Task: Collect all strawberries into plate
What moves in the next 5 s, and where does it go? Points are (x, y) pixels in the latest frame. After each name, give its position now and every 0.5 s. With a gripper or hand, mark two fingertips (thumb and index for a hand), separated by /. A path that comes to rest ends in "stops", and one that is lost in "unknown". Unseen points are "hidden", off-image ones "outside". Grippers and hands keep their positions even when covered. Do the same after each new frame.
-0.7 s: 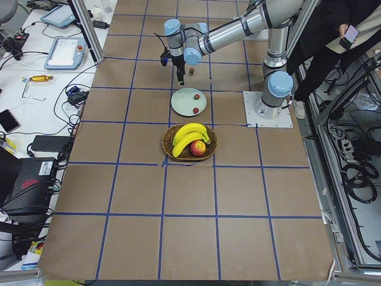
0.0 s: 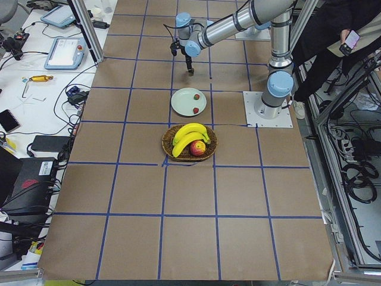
small red strawberry: (191, 71) (191, 71) (191, 71) (188, 74) (185, 83) (185, 95) (184, 102) (183, 108) stops
smartphone: (349, 42) (350, 40) (350, 38) (351, 35) (351, 27) (352, 13) hidden hidden hidden hidden hidden
human hand: (348, 33)/(343, 43) (347, 31)/(343, 41) (346, 30)/(342, 40) (346, 28)/(343, 37) (347, 21)/(345, 30) (348, 12)/(347, 17) outside outside outside outside outside
robot's left gripper: (190, 73)/(189, 63) (192, 76)/(191, 67) (191, 75)/(191, 70) (189, 75)/(189, 72) (184, 86)/(185, 82) (189, 100)/(190, 96) (188, 103)/(189, 94) (173, 83)/(175, 72) (168, 53)/(171, 41) (170, 41)/(171, 30) (173, 46)/(173, 35)

